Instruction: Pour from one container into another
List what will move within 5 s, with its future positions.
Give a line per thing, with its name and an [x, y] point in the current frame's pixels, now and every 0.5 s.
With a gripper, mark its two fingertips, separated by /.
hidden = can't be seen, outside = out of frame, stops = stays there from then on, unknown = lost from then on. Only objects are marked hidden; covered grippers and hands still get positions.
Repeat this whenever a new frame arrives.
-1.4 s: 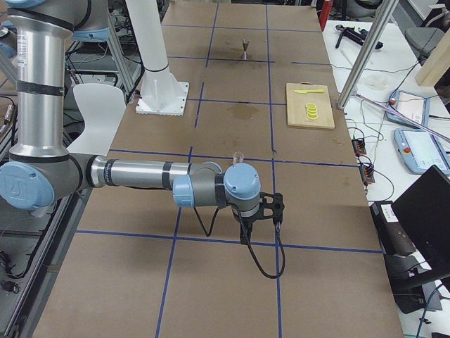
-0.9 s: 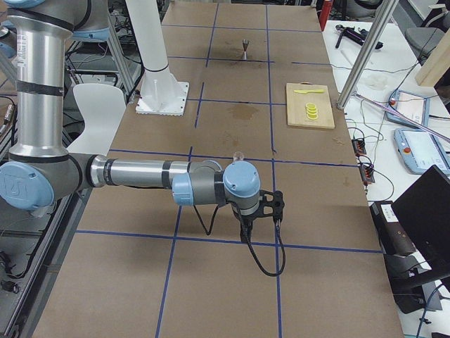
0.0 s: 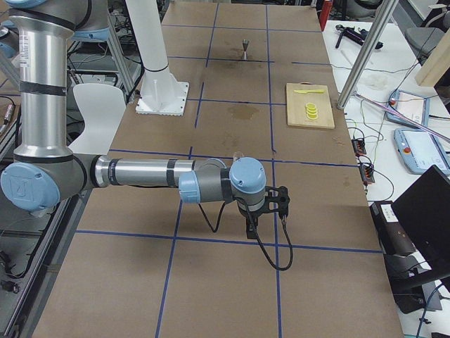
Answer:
robot's left gripper: outside [253, 1]/[252, 5] [240, 23]/[241, 28] [231, 38]/[234, 44] [239, 44]/[241, 51] [242, 46]/[244, 53] [244, 50]/[246, 57] [246, 50]/[247, 56] [247, 49]/[249, 54] [249, 50]/[250, 52] [251, 45]/[252, 47]
robot's right gripper: [254, 207]/[253, 233] [253, 207]/[253, 233] [255, 198]/[256, 223] [255, 194]/[257, 218] [256, 190]/[256, 214] [257, 185]/[257, 209] [257, 184]/[257, 208] [257, 183]/[257, 207] [257, 183]/[257, 208] [257, 184]/[257, 208] [255, 177]/[256, 200]

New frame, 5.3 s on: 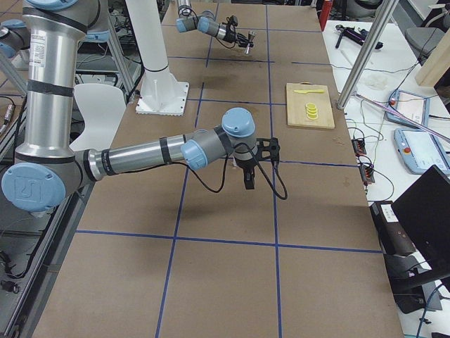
robot's right gripper: [251, 164]/[252, 186] [247, 153]/[247, 173] [241, 144]/[241, 161] [236, 139]/[235, 154] [236, 149]/[236, 164] [237, 154]/[237, 168] [237, 155]/[237, 169] [238, 154]/[238, 167] [238, 156]/[239, 169] [240, 159]/[240, 166] [244, 153]/[245, 161]

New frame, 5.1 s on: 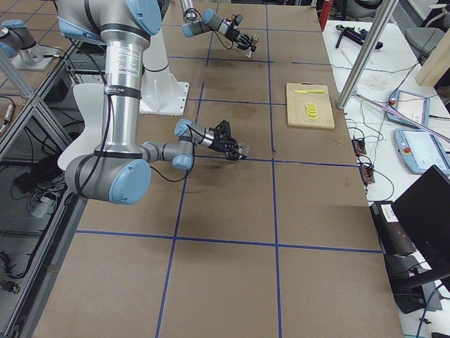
steel jigger: [252, 46] [248, 55] [244, 65] [242, 72] [240, 76] [240, 79] stops
small clear glass cup: [243, 151] [249, 129] [255, 108] [253, 93] [251, 82] [249, 78] [249, 76] [249, 75] [249, 73] [250, 71] [250, 69]
robot's left gripper: [256, 51]/[255, 52] [253, 59]/[251, 61] [246, 72]/[243, 73] [244, 79]/[241, 81] [243, 82]/[240, 83] [244, 84]/[241, 85] stops
robot's right gripper: [245, 150]/[246, 157] [252, 131]/[255, 136] [253, 108]/[259, 112] [250, 93]/[256, 95] [249, 85]/[255, 86] [247, 81]/[254, 81] [246, 81]/[253, 81] [248, 80]/[255, 79] [249, 77]/[256, 74] [250, 73]/[257, 69] [250, 75]/[256, 70]

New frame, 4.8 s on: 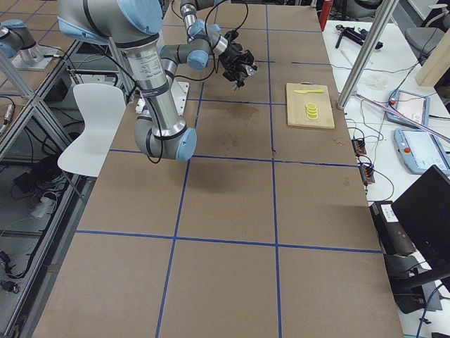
robot's right gripper: [250, 74]/[256, 70] [249, 75]/[256, 70] [250, 75]/[256, 69] [251, 73]/[257, 67] [252, 72]/[258, 66] [252, 71]/[258, 63] [252, 70]/[257, 62] [252, 68]/[257, 59] [251, 65]/[256, 57] [251, 66]/[257, 61] [255, 73]/[260, 71]

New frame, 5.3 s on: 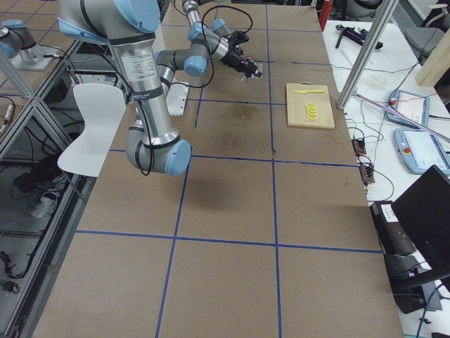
steel jigger: [247, 70] [254, 56] [261, 41] [263, 28] [258, 25] [251, 32] [246, 42] [244, 46] stops
small clear glass cup: [257, 71] [253, 93] [249, 116] [248, 131] [248, 141] [249, 145] stops
robot's left gripper: [253, 76]/[250, 77] [262, 60]/[260, 62] [267, 45]/[265, 46] [268, 30]/[267, 31] [262, 28]/[263, 29] [256, 33]/[256, 35] [250, 45]/[250, 47] [249, 48]/[249, 50] stops
robot's right gripper: [256, 77]/[261, 77] [253, 97]/[257, 101] [248, 122]/[249, 128] [249, 132]/[249, 140] [248, 141]/[249, 150] [250, 145]/[251, 154] stops

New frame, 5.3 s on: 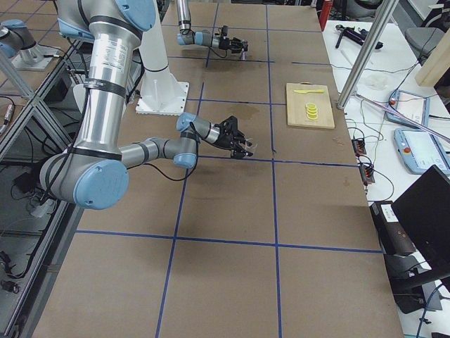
small clear glass cup: [250, 146] [250, 146] [249, 147] [248, 148] [247, 149] [243, 150] [241, 152] [239, 155] stops
robot's left gripper: [248, 48]/[248, 51] [247, 47]/[247, 53] [245, 41]/[244, 49] [244, 45]/[241, 52] [240, 45]/[237, 52] [236, 40]/[231, 46] [231, 36]/[227, 41] [230, 33]/[225, 38] stops
robot's right gripper: [252, 146]/[252, 155] [252, 146]/[252, 155] [252, 146]/[252, 155] [252, 147]/[252, 155] [250, 148]/[250, 156] [245, 149]/[246, 157] [242, 152]/[242, 160] [240, 154]/[240, 162] [240, 153]/[240, 161] [239, 151]/[239, 164] [237, 148]/[238, 163]

